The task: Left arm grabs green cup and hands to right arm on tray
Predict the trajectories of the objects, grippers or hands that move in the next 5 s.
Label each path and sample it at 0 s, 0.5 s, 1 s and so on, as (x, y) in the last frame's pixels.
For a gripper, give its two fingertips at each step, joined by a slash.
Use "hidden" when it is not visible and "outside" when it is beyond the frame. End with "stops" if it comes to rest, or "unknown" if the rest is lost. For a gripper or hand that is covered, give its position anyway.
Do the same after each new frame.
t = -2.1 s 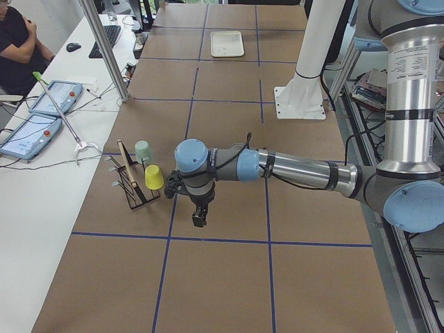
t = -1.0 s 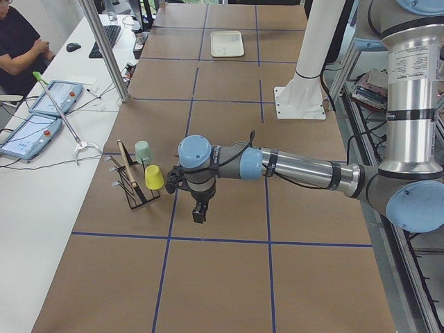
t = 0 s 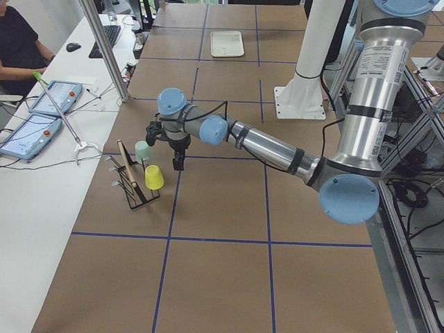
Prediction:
pale green cup: (144, 152) (144, 152) (144, 152) (144, 152) (144, 152) (144, 152) (141, 141) (145, 124) (173, 101) hidden hidden
robot's left gripper: (181, 171)/(186, 151) (157, 150)/(159, 133) (142, 150)/(145, 136) (137, 152)/(141, 139) (140, 158)/(143, 145) (141, 159)/(143, 149) (134, 147)/(136, 136) (139, 127)/(141, 115) (171, 106)/(170, 95) (200, 88)/(198, 75) (216, 74)/(213, 61)
robot's right gripper: (236, 4)/outside (237, 5)/(233, 1) (237, 6)/(233, 2) (237, 6)/(234, 2) (237, 6)/(234, 3) (237, 7)/(234, 3) (237, 7)/(234, 3) (236, 11)/(233, 8) (229, 31)/(227, 27) (227, 44)/(228, 45) (236, 33)/(237, 42)

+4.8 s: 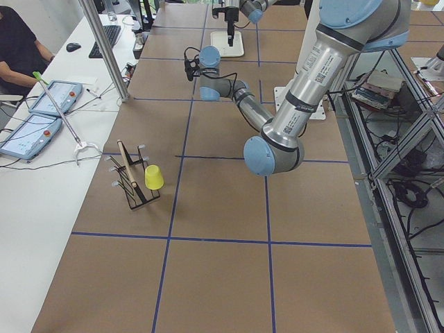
pale green cup: hidden (234, 47) (240, 45) (245, 43) stops
robot's left gripper: (213, 77)/(210, 64) (225, 65)/(221, 52) (241, 52)/(237, 40) (246, 50)/(241, 39) stops
robot's right gripper: (234, 39)/(234, 45) (238, 24)/(239, 37) (242, 20)/(242, 36) (243, 19)/(243, 36) (245, 21)/(246, 38) (246, 22)/(247, 39) (247, 29)/(247, 37) (245, 31)/(246, 36) (245, 33)/(245, 34) stops

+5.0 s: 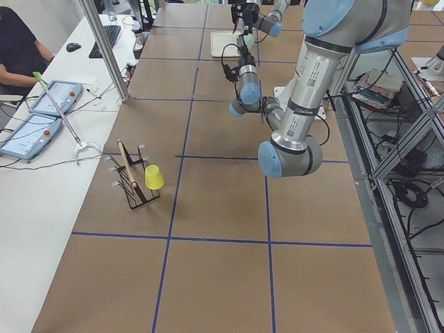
pale green cup: (247, 41) (246, 42) (240, 41) (232, 39) (227, 37) (225, 34) (223, 32) (224, 34) stops
robot's left gripper: (247, 50)/(241, 35) (245, 53)/(239, 39) (243, 57)/(237, 42) (231, 64)/(225, 48) (207, 82)/(201, 64) (191, 99)/(187, 80) (192, 104)/(188, 86) stops
robot's right gripper: (245, 35)/(245, 36) (245, 35)/(245, 36) (244, 33)/(245, 33) (237, 30)/(237, 30) (224, 34)/(224, 34) (219, 32)/(219, 32) (225, 30)/(225, 30) (228, 33)/(228, 32) (226, 36)/(226, 36) (226, 37)/(226, 37) (224, 34)/(223, 29)

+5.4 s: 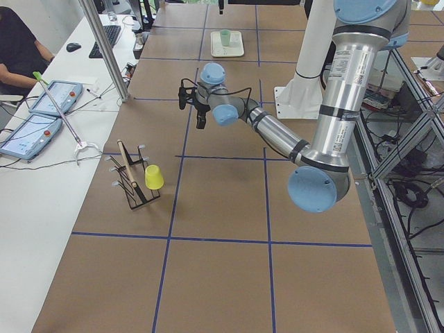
robot's left gripper: (198, 127)/(197, 110) (197, 171)/(203, 153) (196, 205)/(207, 187) (213, 207)/(220, 184) (219, 213)/(224, 190) (217, 226)/(221, 202) (215, 230)/(218, 205) (208, 231)/(212, 207) (207, 231)/(211, 206) (204, 228)/(209, 204) (204, 227)/(209, 203)
robot's right gripper: (221, 15)/(220, 7) (224, 4)/outside (226, 3)/outside (226, 4)/outside (226, 4)/outside (232, 4)/outside (232, 2)/outside (232, 2)/outside (233, 2)/outside stops

